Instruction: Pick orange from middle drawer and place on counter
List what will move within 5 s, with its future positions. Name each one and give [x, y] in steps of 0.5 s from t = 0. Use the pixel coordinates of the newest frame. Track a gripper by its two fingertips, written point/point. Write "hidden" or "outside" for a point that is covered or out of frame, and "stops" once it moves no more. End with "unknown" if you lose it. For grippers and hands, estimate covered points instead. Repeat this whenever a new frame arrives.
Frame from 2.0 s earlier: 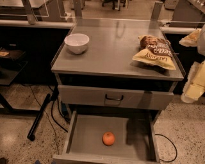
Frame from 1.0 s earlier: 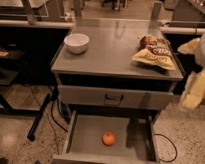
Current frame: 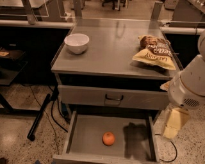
robot gripper: [161, 87]/[166, 138] [158, 93]/[159, 141] [156, 100]/[153, 144] [153, 106]/[148, 146] [152, 110]/[143, 147] [150, 112]/[142, 149] [145, 119]/[136, 154] [141, 123]/[134, 158] [135, 125]/[128, 158] [131, 126]/[123, 158] [130, 127]/[121, 159]

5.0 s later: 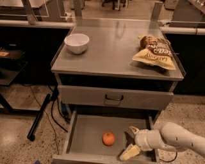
orange: [109, 139] [109, 139] [109, 139] [109, 139] [109, 139] [108, 138] [108, 135] [108, 135] [108, 135] [108, 135] [108, 133]
robot gripper: [130, 127]/[121, 159] [124, 126]/[116, 155] [118, 125]/[110, 152] [116, 125]/[107, 151] [115, 125]/[104, 150] [113, 127]/[103, 148] [111, 129]/[103, 143] [110, 129]/[103, 142] [110, 129]/[103, 142] [110, 129]/[103, 141] [111, 128]/[103, 140]

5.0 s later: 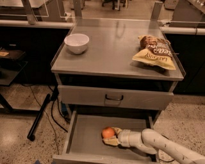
orange: [108, 133] [108, 129] [109, 127] [110, 126] [110, 122] [111, 119] [112, 108] [112, 103] [113, 98] [114, 91] [114, 85]
robot gripper: [111, 128]/[103, 140] [111, 124]/[103, 136] [112, 122]/[104, 134] [113, 120]/[104, 132] [113, 116]/[104, 129] [113, 112]/[104, 126] [115, 101]/[105, 116] [115, 96]/[105, 111] [117, 91]/[106, 106] [117, 84]/[106, 100] [117, 77]/[106, 94]

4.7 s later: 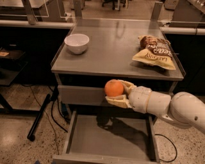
orange: [114, 88] [113, 83] [110, 71] [107, 59] [103, 56] [103, 56] [104, 56] [106, 57] stops
robot gripper: [117, 81]/[106, 97] [117, 76]/[105, 93] [114, 63]/[103, 80] [111, 51]/[99, 69] [107, 49]/[96, 65] [107, 49]/[96, 64] [108, 49]/[97, 65] [109, 51]/[98, 65] stops

